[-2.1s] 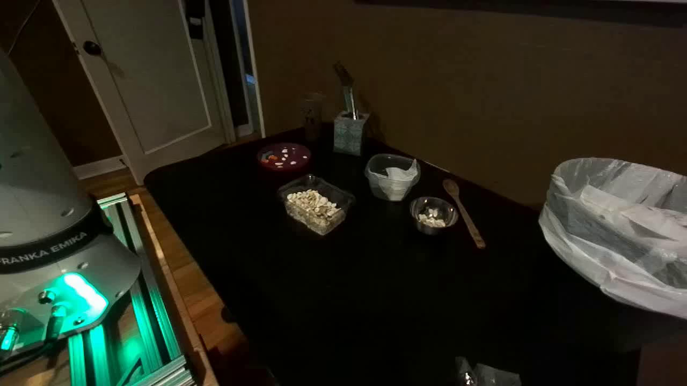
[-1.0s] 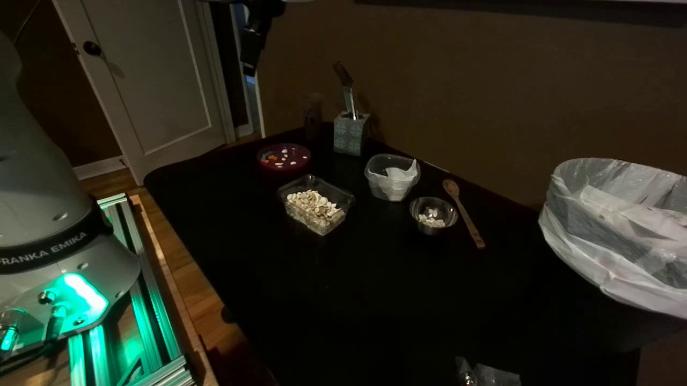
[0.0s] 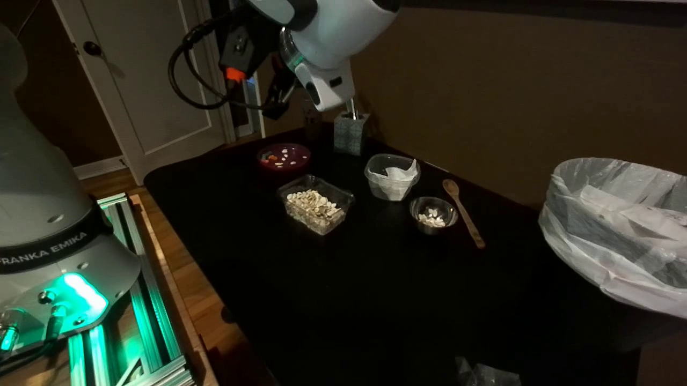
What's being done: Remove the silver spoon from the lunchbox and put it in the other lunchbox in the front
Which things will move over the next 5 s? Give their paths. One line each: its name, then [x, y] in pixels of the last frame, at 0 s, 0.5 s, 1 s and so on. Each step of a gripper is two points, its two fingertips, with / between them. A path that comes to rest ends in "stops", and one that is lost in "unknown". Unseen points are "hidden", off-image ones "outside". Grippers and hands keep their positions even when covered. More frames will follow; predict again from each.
gripper: [266, 109]/[277, 70] [271, 113]/[283, 75] [312, 124]/[325, 85] [322, 131]/[333, 91] [342, 147]/[348, 104] [355, 189]/[357, 145] [357, 190]/[357, 147] [363, 201]/[347, 162] [340, 234]/[327, 195] [331, 234]/[320, 195] [326, 235]/[320, 197]

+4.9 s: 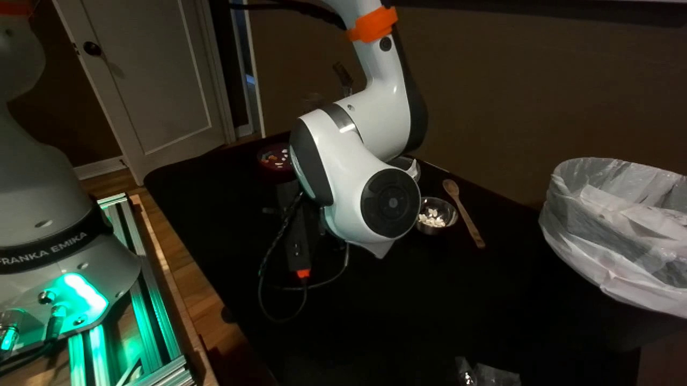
gripper: [327, 235]/[320, 196] [326, 237]/[323, 199] [328, 234]/[328, 201] [330, 238]/[332, 200] [332, 236]/[335, 198] [328, 233]/[333, 196] [325, 225]/[328, 192] [325, 220]/[328, 191] [326, 216]/[328, 192] [331, 218]/[333, 193] [336, 220]/[337, 192]

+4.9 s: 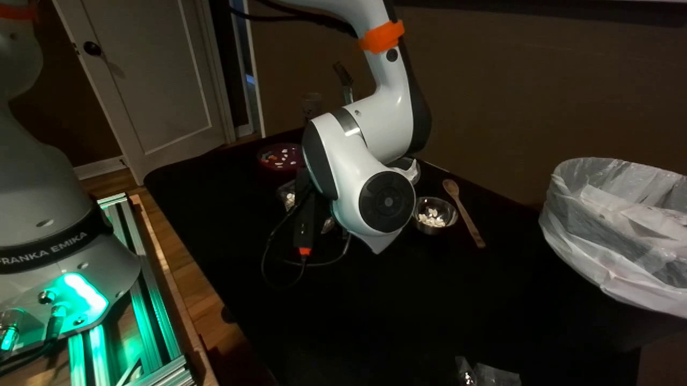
clear lunchbox with white beans: [316, 204] [316, 204] [316, 204] [316, 204] [316, 204] [316, 204] [316, 204] [316, 204] [318, 205] [327, 208] [343, 212]
gripper: [336, 221]/[337, 191] [337, 221]/[338, 192] [338, 221]/[340, 192] [339, 222]/[340, 196] [339, 227]/[339, 201] [331, 231]/[329, 206] [331, 230]/[329, 206] [329, 216]/[329, 213] [335, 212]/[334, 210] [354, 213]/[354, 211] [365, 223]/[364, 221]

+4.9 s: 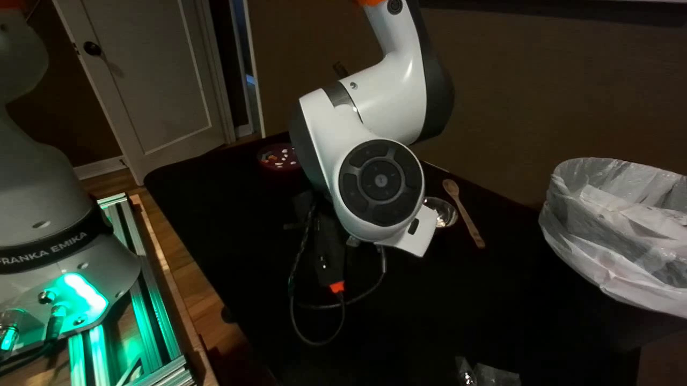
gripper: [365, 223]/[364, 221] [353, 220]/[351, 218] [324, 234]/[323, 232] [312, 240]/[311, 238] [302, 221]/[302, 218] [295, 194]/[295, 192] [315, 181]/[316, 179] [332, 170]/[332, 168] [340, 166]/[340, 164] [343, 146]/[343, 144] [354, 135]/[354, 133]

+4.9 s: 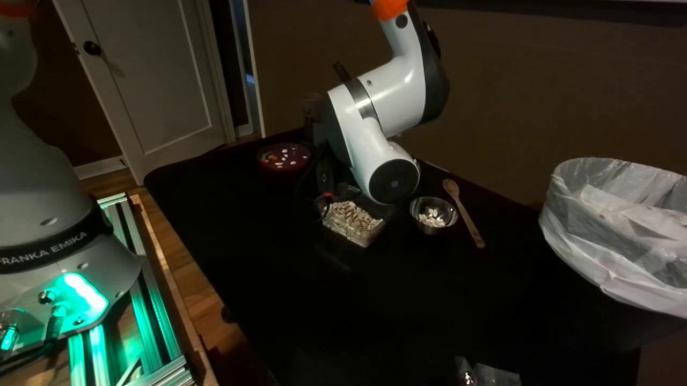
silver spoon: hidden hidden [397, 126] [392, 120] [384, 125] [374, 140] [374, 150] [373, 153] [372, 151] [372, 147] [386, 127]
gripper: [351, 136]/[351, 134] [366, 131]/[366, 129] [373, 128]/[373, 126] [364, 128]/[364, 127] [369, 135]/[368, 134] [358, 153]/[357, 152] [351, 169]/[350, 168] [353, 168]/[353, 167] [355, 161]/[354, 160] [352, 162]/[351, 161] [369, 137]/[368, 136]

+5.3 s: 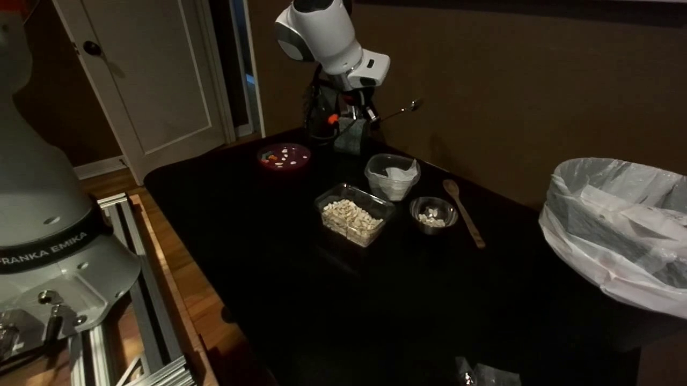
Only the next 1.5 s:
silver spoon: [396, 114] [401, 110] [406, 145] [414, 171]
gripper: [376, 128]/[376, 127] [382, 123]/[381, 122] [388, 155]/[387, 155] [390, 170]/[386, 164]

